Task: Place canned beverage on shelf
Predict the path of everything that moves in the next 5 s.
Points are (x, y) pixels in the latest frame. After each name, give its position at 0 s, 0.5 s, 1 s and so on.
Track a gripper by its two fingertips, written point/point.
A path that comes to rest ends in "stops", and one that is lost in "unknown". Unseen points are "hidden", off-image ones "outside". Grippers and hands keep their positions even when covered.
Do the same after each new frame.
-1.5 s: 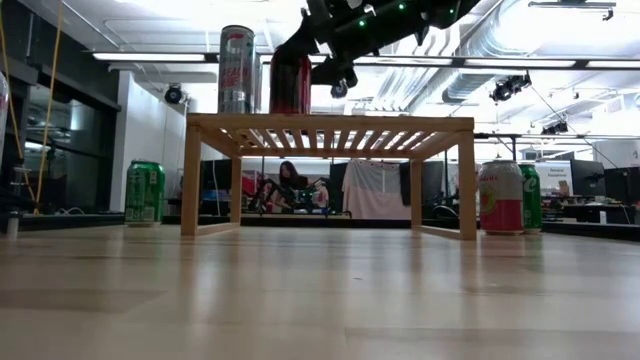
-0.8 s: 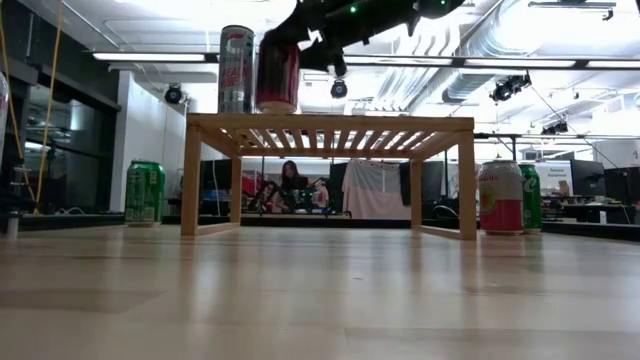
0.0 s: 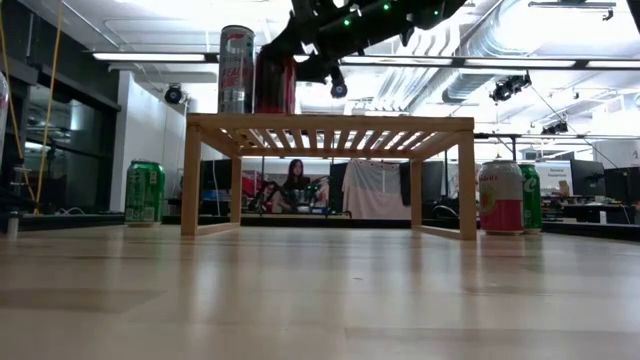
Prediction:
robot's right gripper: (264, 56)/(280, 75) (274, 52)/(291, 73) (355, 52)/(364, 71) (416, 9)/(428, 29) outside/(436, 19) outside/(436, 19) outside/(436, 19) (415, 5)/(426, 33) outside/(426, 29) outside/(429, 31) outside/(428, 31)

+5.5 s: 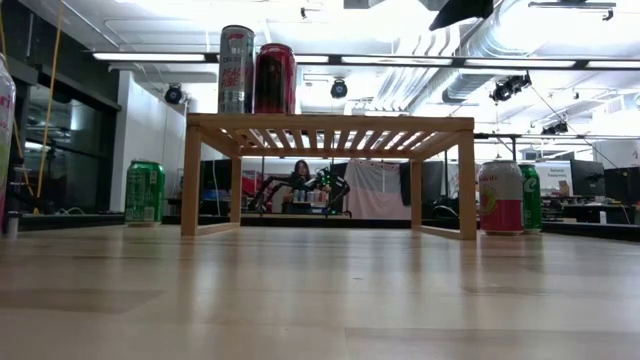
red cola can: hidden hidden hidden hidden hidden hidden hidden hidden (474, 10) (446, 6) (387, 15)
robot's right gripper: outside/(428, 30) outside outside outside outside outside outside outside outside outside outside/(362, 3)

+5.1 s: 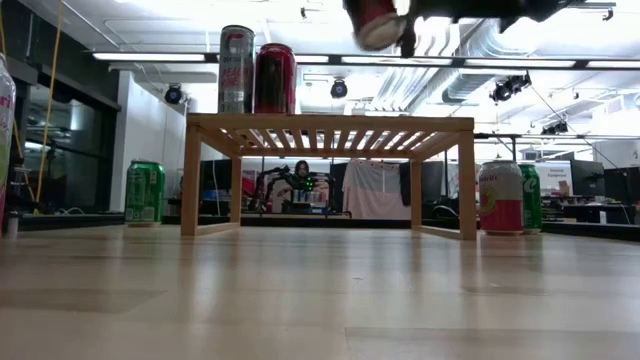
red cola can: (374, 18) (332, 52) (318, 80) (313, 91) (315, 91) (317, 91) (318, 91) (318, 91) (318, 91) (317, 91) (306, 82)
robot's right gripper: outside/(353, 15) (311, 35)/(320, 60) (303, 59)/(311, 83) (300, 73)/(307, 96) (297, 78)/(304, 107) (305, 65)/(311, 95) (320, 48)/(327, 78) (318, 36)/(331, 63) (309, 61)/(327, 80) (305, 69)/(321, 86) (298, 53)/(309, 69)

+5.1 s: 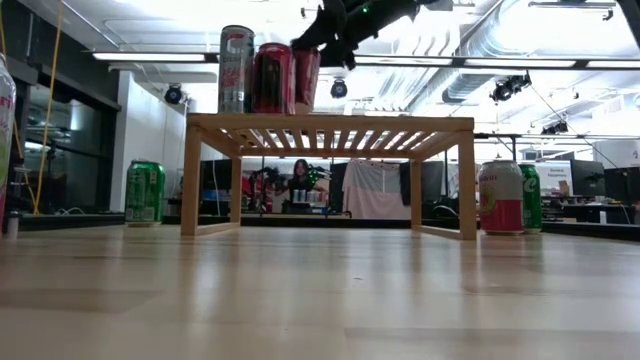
red cola can: (303, 80) (291, 89) (290, 89) (288, 89) (288, 89) (288, 89) (283, 89) stops
robot's right gripper: (295, 48)/(304, 65) (285, 63)/(287, 79) (283, 61)/(285, 78) (282, 56)/(284, 75) (291, 51)/(294, 69) (328, 87)/(327, 93) (305, 105)/(305, 105) (302, 104)/(302, 104) (338, 80)/(338, 80) (345, 69)/(345, 69) (336, 60)/(336, 60)

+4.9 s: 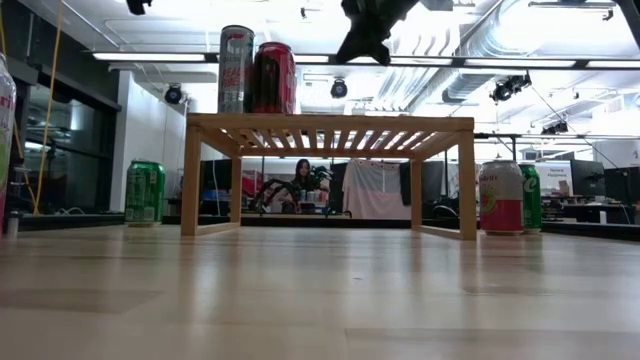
robot's left gripper: outside outside (203, 2)/outside (213, 4)/outside outside outside outside outside outside outside outside
robot's right gripper: (337, 62)/(337, 62) (350, 61)/(350, 61) (429, 13)/(429, 13) outside outside outside outside outside outside outside outside

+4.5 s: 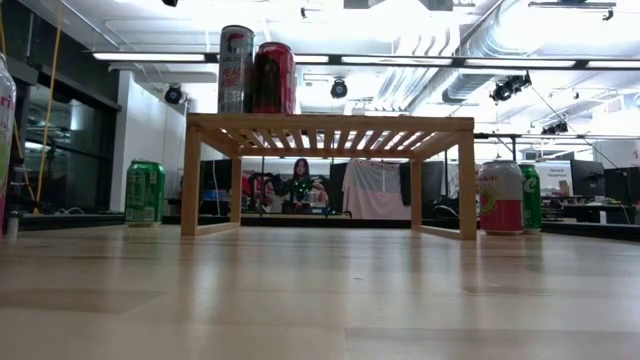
red soda can: hidden hidden hidden hidden hidden hidden (620, 189) (541, 66) (384, 3) hidden hidden
robot's right gripper: outside outside outside outside outside outside outside (582, 39)/(549, 73) outside outside outside

